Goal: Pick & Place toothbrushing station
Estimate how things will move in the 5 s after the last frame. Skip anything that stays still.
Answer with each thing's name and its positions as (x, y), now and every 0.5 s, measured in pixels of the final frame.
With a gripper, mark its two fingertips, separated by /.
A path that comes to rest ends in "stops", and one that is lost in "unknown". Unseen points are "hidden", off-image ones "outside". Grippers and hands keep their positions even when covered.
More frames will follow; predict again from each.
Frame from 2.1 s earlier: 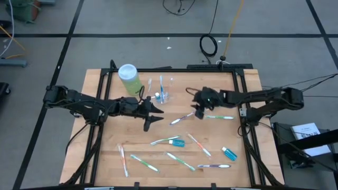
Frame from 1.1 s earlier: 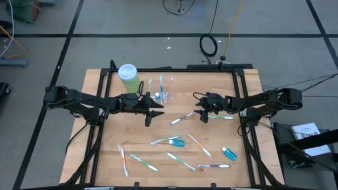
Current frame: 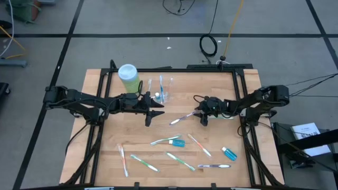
purple and white toothbrush: (184, 118) (180, 115) (172, 116) (163, 125) (159, 126) (158, 126) (158, 125) (158, 125) (157, 124) (155, 116) (153, 98)
robot's left gripper: (164, 107)/(164, 112) (164, 107)/(164, 112) (164, 107)/(164, 112) (163, 109)/(164, 114) (164, 118)/(164, 123) (164, 119)/(165, 124) (164, 119)/(164, 123) (164, 122)/(164, 122) (164, 121)/(164, 121) (157, 115)/(157, 115) (157, 92)/(157, 92)
robot's right gripper: (193, 114)/(194, 109) (191, 112)/(192, 110) (185, 111)/(185, 110) (173, 122)/(173, 122) (170, 121)/(170, 120) (169, 120)/(169, 120) (169, 120)/(168, 120) (168, 120)/(168, 120) (169, 121)/(168, 119) (169, 117)/(169, 112) (169, 117)/(169, 112)

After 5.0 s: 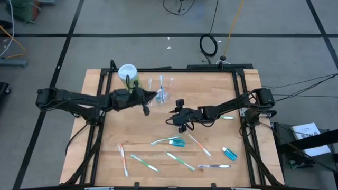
purple and white toothbrush: (153, 98) (146, 91) (147, 91) (147, 90) (151, 91) (152, 91) (152, 91) (152, 89) (151, 90) stops
robot's left gripper: (157, 92)/(157, 92) (151, 83)/(151, 83) (151, 86)/(151, 87) (148, 84)/(150, 86) (148, 87)/(148, 87) (156, 89)/(158, 91) (156, 81)/(160, 85) (156, 81)/(158, 83) (157, 83)/(157, 83) (152, 87)/(152, 87) (146, 91)/(146, 91)

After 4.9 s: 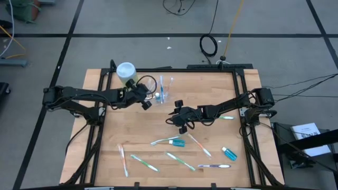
purple and white toothbrush: (149, 92) (149, 92) (149, 92) (150, 92) (151, 91) (150, 91) (148, 89) (146, 86) (143, 91) stops
robot's left gripper: (147, 90)/(147, 90) (146, 91)/(146, 91) (150, 91)/(152, 94) (151, 88)/(154, 91) (152, 87)/(153, 89) (152, 88)/(152, 88) (148, 85)/(148, 85) (148, 79)/(148, 79) (141, 86)/(141, 87) (142, 89)/(142, 89) (140, 89)/(143, 91)

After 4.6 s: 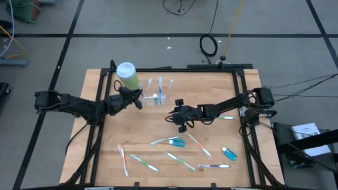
robot's left gripper: (141, 89)/(142, 90) (140, 88)/(143, 91) (138, 83)/(142, 87) (138, 85)/(141, 90) (147, 86)/(150, 92) (154, 96)/(156, 102) (160, 116)/(159, 122) (172, 134)/(170, 140) (173, 139)/(172, 145) stops
robot's right gripper: (169, 118)/(168, 113) (169, 118)/(168, 113) (169, 118)/(168, 113) (164, 119)/(164, 114) (164, 123)/(163, 118) (166, 126)/(166, 122) (177, 145)/(175, 140) (179, 146)/(179, 141) (183, 149)/(183, 144) stops

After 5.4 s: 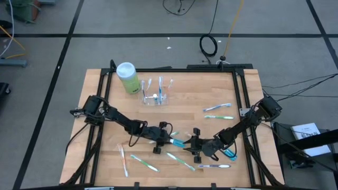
small blue mouthwash bottle: (178, 142) (173, 139) (166, 127) (156, 105) (151, 93) (151, 93) (152, 95) stops
robot's left gripper: (172, 140)/(171, 142) (172, 139)/(171, 142) (158, 125)/(158, 128) (150, 100)/(149, 101) (146, 89)/(144, 90) (148, 89)/(145, 90) (150, 91)/(146, 91) (152, 91)/(149, 92) (158, 91)/(155, 93) (151, 85)/(152, 90) (139, 87)/(142, 91)
robot's right gripper: (183, 149)/(183, 144) (183, 149)/(183, 144) (183, 149)/(183, 144) (182, 146)/(183, 141) (182, 144)/(182, 139) (182, 144)/(182, 139) (182, 144)/(182, 139) (182, 143)/(182, 139) (182, 143)/(182, 138) (180, 136)/(182, 131) (179, 125)/(181, 121)

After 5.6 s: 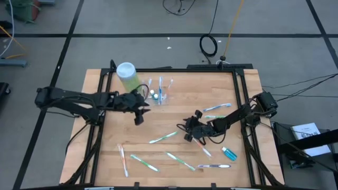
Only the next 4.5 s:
green and white toothbrush: (164, 138) (164, 138) (164, 138) (163, 136) (163, 132) (166, 127) (170, 108) (175, 109) stops
robot's left gripper: (150, 106)/(151, 110) (154, 114)/(154, 119) (148, 109)/(149, 114) (149, 110)/(150, 115) (149, 111)/(150, 116) (149, 111)/(150, 116) (151, 110)/(151, 116) (158, 105)/(159, 110) (169, 106)/(170, 111) (171, 105)/(171, 110)
robot's right gripper: (181, 124)/(183, 120) (176, 134)/(177, 129) (170, 141)/(169, 136) (167, 137)/(166, 132) (166, 135)/(166, 133) (170, 125)/(169, 124) (171, 108)/(171, 108) (178, 110)/(178, 109) stops

